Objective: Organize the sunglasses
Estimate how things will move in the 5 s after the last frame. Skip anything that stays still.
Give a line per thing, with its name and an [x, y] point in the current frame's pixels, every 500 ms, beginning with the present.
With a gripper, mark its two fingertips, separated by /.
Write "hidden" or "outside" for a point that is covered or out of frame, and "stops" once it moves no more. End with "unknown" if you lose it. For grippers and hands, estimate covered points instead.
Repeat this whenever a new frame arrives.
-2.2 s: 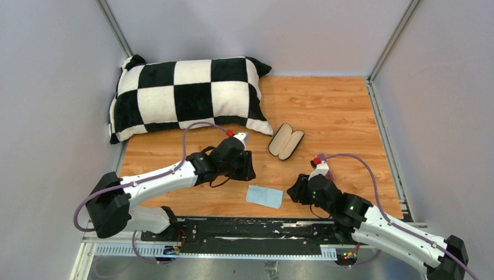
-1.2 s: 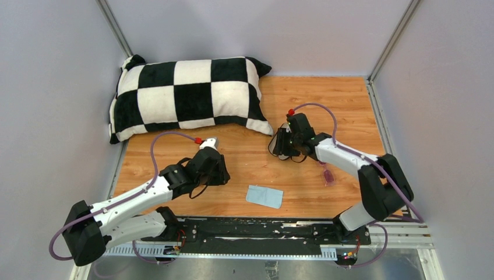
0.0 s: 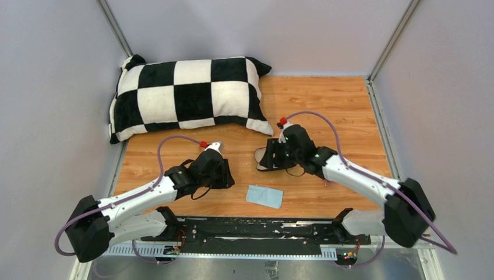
light blue cleaning cloth: [265, 196] [265, 196] [265, 196] [265, 197] [266, 197] [266, 197] [267, 194] [271, 179] [275, 165] stops
robot's left gripper: [226, 182]/[234, 181] [234, 190]/[240, 190] [239, 192]/[246, 193] [248, 191]/[254, 191] [252, 193]/[252, 193] [252, 192]/[252, 192] [255, 188]/[255, 188] [262, 171]/[262, 171] [264, 161]/[264, 161] [262, 163]/[262, 163] [262, 166]/[262, 166]
robot's right gripper: [260, 164]/[271, 163] [284, 196]/[291, 197] [277, 197]/[283, 198] [281, 196]/[289, 198] [279, 197]/[286, 199] [278, 197]/[278, 197] [281, 195]/[281, 195] [285, 178]/[285, 178] [289, 162]/[289, 162] [288, 162]/[288, 162] [287, 165]/[287, 165]

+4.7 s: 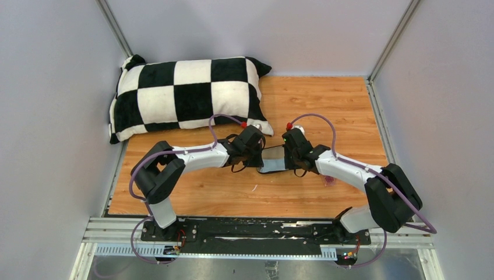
black glasses case: [276, 159] [276, 162] [276, 164] [276, 165] [275, 165] [275, 165] [275, 165] [275, 165] [277, 166] [279, 168] [281, 170]
light blue cleaning cloth: [274, 166] [274, 168] [275, 170] [275, 170] [274, 170] [274, 170] [274, 170] [275, 170] [276, 171] [278, 172] [280, 175]
robot's left gripper: [263, 165]/[263, 165] [262, 168]/[262, 168] [263, 170]/[264, 170] [259, 172]/[262, 172] [253, 171]/[257, 171] [250, 175]/[254, 175] [252, 170]/[259, 170] [255, 172]/[260, 171] [260, 171]/[260, 171] stops
robot's right gripper: [287, 164]/[287, 164] [287, 165]/[287, 165] [290, 169]/[290, 169] [289, 169]/[289, 169] [288, 168]/[288, 168] [288, 168]/[288, 168] [288, 168]/[288, 168] [289, 169]/[289, 169] [290, 170]/[290, 170] [293, 171]/[293, 171] [290, 171]/[297, 171]

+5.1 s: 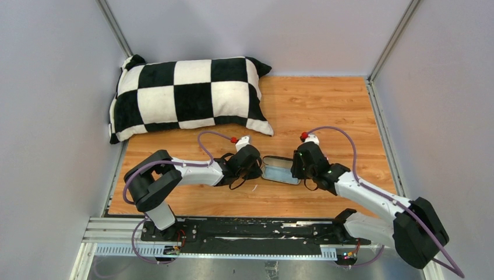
black glasses case: [281, 170] [281, 172] [279, 172] [271, 172] [270, 173] [270, 173] [269, 173] [271, 174] [273, 174] stops
light blue cleaning cloth: [280, 175] [280, 176] [279, 178] [269, 177] [268, 179] [267, 178] [267, 178] [268, 178] [270, 179] stops
pink sunglasses: [326, 169] [326, 169] hidden [326, 169] [326, 169] [324, 169] [326, 169] [320, 164] [307, 163] [288, 170] [277, 177]
robot's left gripper: [261, 172]/[262, 172] [261, 173]/[262, 173] [260, 171]/[260, 170] [249, 172]/[249, 172] [248, 170]/[248, 170] [248, 170]/[248, 170] [247, 170]/[248, 170] [248, 171]/[249, 171] [252, 168]/[252, 168] stops
robot's right gripper: [292, 169]/[297, 169] [296, 179]/[296, 179] [297, 173]/[299, 173] [310, 157]/[332, 161] [319, 161]/[337, 163] [320, 167]/[330, 167] [324, 165]/[326, 165] [320, 163]/[320, 163] [308, 159]/[308, 159] [284, 172]/[284, 172] [274, 177]/[274, 177]

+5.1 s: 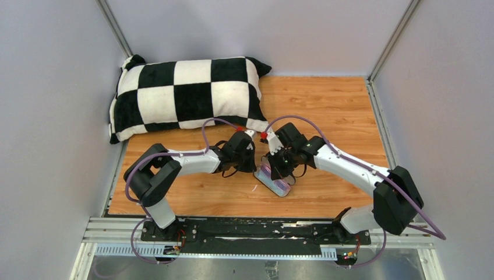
robot's left gripper: [256, 169]/[256, 169] [257, 170]/[257, 170] [257, 169]/[257, 169] [257, 169]/[257, 169] [257, 170]/[257, 170] [257, 170]/[257, 170] [258, 170]/[258, 170] [259, 170]/[259, 170] [257, 168]/[259, 168] [253, 163]/[259, 165] [248, 159]/[254, 160]
robot's right gripper: [272, 178]/[272, 178] [269, 180]/[269, 180] [269, 183]/[269, 183] [269, 183]/[269, 183] [269, 183]/[273, 180] [274, 178]/[280, 174] [279, 170]/[290, 164] [281, 173]/[284, 171] stops

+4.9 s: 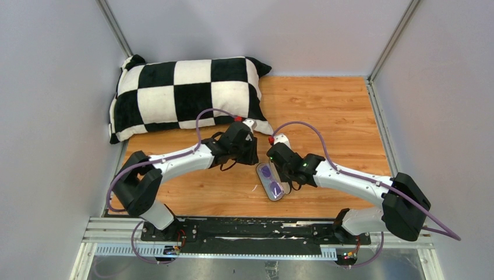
robot's left gripper: [252, 159]/[258, 160] [244, 169]/[248, 169] [252, 176]/[256, 176] [259, 178]/[261, 178] stops

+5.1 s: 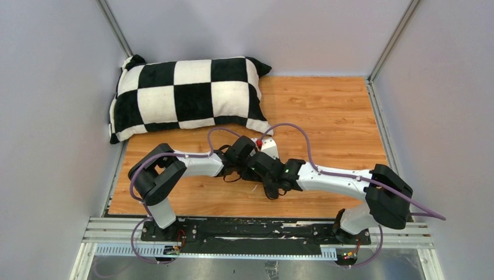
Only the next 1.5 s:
robot's left gripper: [262, 180]/[264, 180] [263, 180]/[265, 180] [257, 173]/[259, 174] [222, 159]/[227, 160]
robot's right gripper: [264, 178]/[271, 176] [260, 181]/[273, 177] [287, 170]/[308, 169] [307, 172]/[331, 173]

